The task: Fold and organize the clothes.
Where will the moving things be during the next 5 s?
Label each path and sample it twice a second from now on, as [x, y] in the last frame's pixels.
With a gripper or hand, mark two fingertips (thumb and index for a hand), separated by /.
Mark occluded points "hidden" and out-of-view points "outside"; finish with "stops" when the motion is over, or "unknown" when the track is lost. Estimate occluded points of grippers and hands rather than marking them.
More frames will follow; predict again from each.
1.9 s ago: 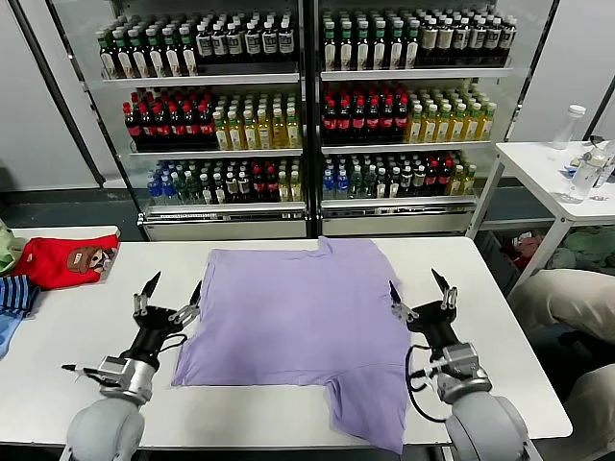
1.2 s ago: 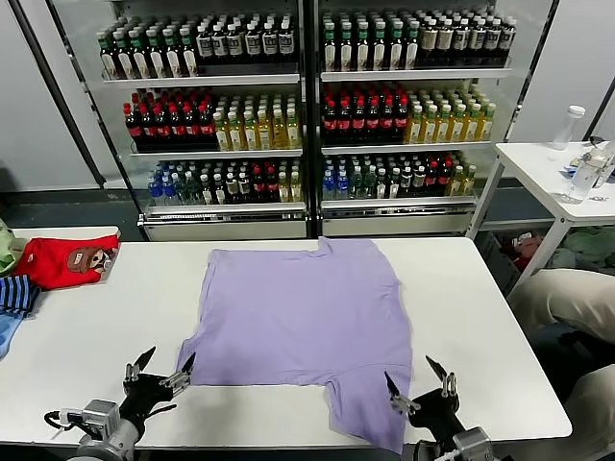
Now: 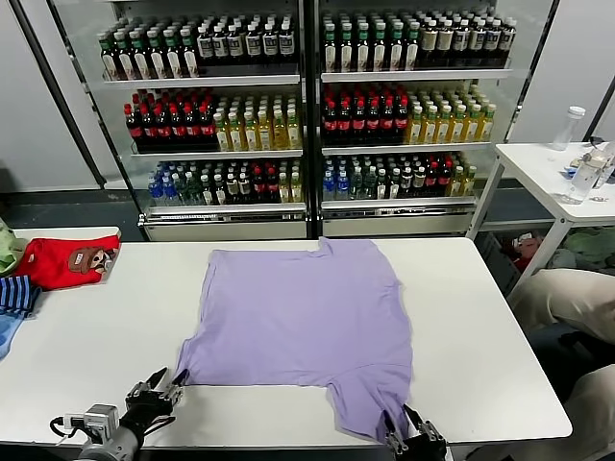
purple T-shirt: [307, 328] [306, 334] [304, 339] [302, 334] [302, 321] [302, 314] [302, 314] [302, 314] [302, 314] [301, 320] [300, 337]
human hand: outside outside outside outside [592, 282]/[601, 293] [597, 273]/[604, 285] [599, 280]/[608, 292] [606, 296]/[610, 311] [592, 236]/[569, 248] stops
robot's left gripper: [168, 374]/[185, 375] [175, 378]/[177, 378] [158, 395]/[160, 395] [162, 360]/[165, 361] [180, 334]/[183, 334] [183, 323]/[190, 323] [163, 333]/[192, 335] [169, 351]/[198, 353] [186, 354]/[193, 355] [186, 360]/[188, 360] [172, 385]/[181, 386]
robot's right gripper: [402, 414]/[389, 418] [408, 400]/[404, 401] [413, 406]/[410, 408] [413, 366]/[410, 367] [402, 339]/[399, 339] [401, 329]/[391, 331] [424, 349]/[391, 357] [418, 367]/[388, 372] [407, 365]/[400, 366] [414, 376]/[411, 377] [419, 392]/[410, 394]

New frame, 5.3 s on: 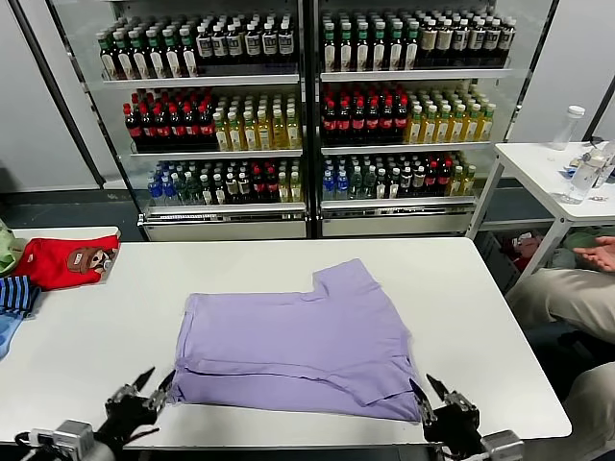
purple T-shirt: [299, 348] [299, 348] [299, 348] [299, 348] [299, 348] [299, 348] [299, 350] [298, 356] [297, 364] stops
human hand: [595, 240]/[574, 250] [597, 242]/[575, 252] [598, 243]/[576, 253] [599, 244]/[577, 254] [599, 245]/[577, 256] [593, 255]/[585, 267] [587, 264]/[593, 279] outside outside outside outside
robot's left gripper: [149, 366]/[173, 369] [153, 316]/[191, 321] [162, 296]/[196, 299] [165, 296]/[197, 299] [170, 295]/[200, 297] [187, 297]/[199, 298] [188, 295]/[190, 296] [184, 313]/[186, 313] [184, 325]/[186, 325] [184, 332]/[186, 332] [165, 329]/[186, 331]
robot's right gripper: [430, 362]/[405, 369] [413, 284]/[376, 291] [381, 250]/[349, 254] [375, 255]/[345, 258] [372, 259]/[346, 262] [361, 263]/[352, 264] [364, 253]/[362, 253] [378, 281]/[375, 282] [391, 311]/[388, 311] [394, 328]/[391, 329] [414, 334]/[388, 339]

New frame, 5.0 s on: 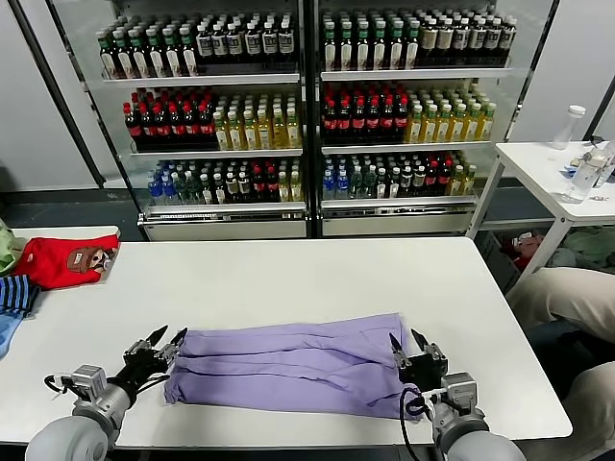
purple T-shirt: [297, 367] [297, 367] [297, 367] [286, 366] [260, 363] [234, 361] stops
robot's left gripper: [165, 329]/[186, 331] [166, 353]/[202, 351] [177, 358]/[201, 357] [180, 356]/[183, 356] [80, 328]/[84, 328] [175, 321]/[178, 321] [244, 323]/[248, 324] [238, 308]/[262, 312] [178, 338]/[216, 339] [176, 353]/[206, 351] [191, 356]/[199, 355]
robot's right gripper: [414, 334]/[388, 339] [421, 339]/[379, 347] [423, 340]/[381, 349] [423, 343]/[381, 351] [425, 335]/[383, 344] [433, 332]/[390, 340] [435, 328]/[392, 336] stops

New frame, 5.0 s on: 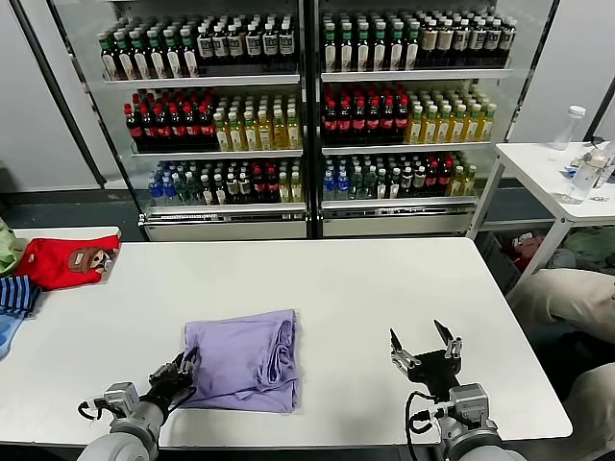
purple T-shirt: [237, 363] [177, 352] [117, 340] [226, 345] [271, 359] [276, 362] [276, 362] [276, 362] [283, 355] [306, 342] [317, 339]
robot's left gripper: [191, 356]/[199, 355] [122, 327]/[126, 326] [106, 297]/[109, 297] [262, 318]/[268, 318] [245, 285]/[274, 289] [198, 282]/[241, 293] [195, 288]/[238, 300] [197, 290]/[238, 303] [188, 290]/[230, 302] [182, 295]/[223, 307] [181, 293]/[223, 304]
robot's right gripper: [434, 324]/[391, 333] [432, 322]/[389, 332] [431, 322]/[388, 331] [433, 324]/[390, 333] [426, 318]/[385, 327] [378, 356]/[339, 361] [359, 368]/[321, 370] [344, 369]/[319, 368] [334, 351]/[331, 351] [356, 309]/[353, 309] [390, 294]/[369, 298]

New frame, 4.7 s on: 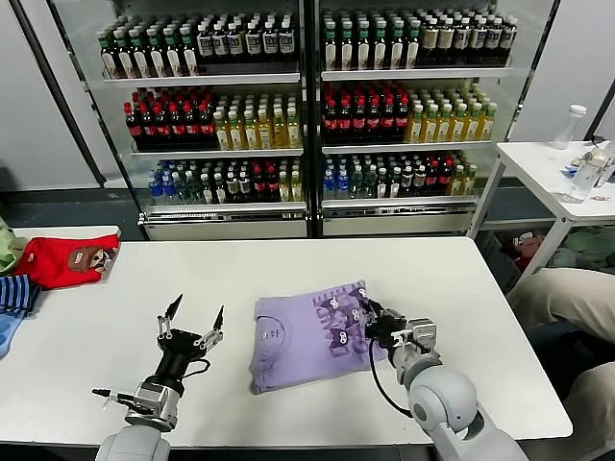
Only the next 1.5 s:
robot's left gripper: [181, 298]/[222, 309] [185, 289]/[227, 299] [192, 277]/[233, 288] [184, 270]/[225, 280]
robot's right gripper: [367, 303]/[359, 304] [406, 288]/[376, 293] [445, 270]/[405, 275] [459, 263]/[418, 269]

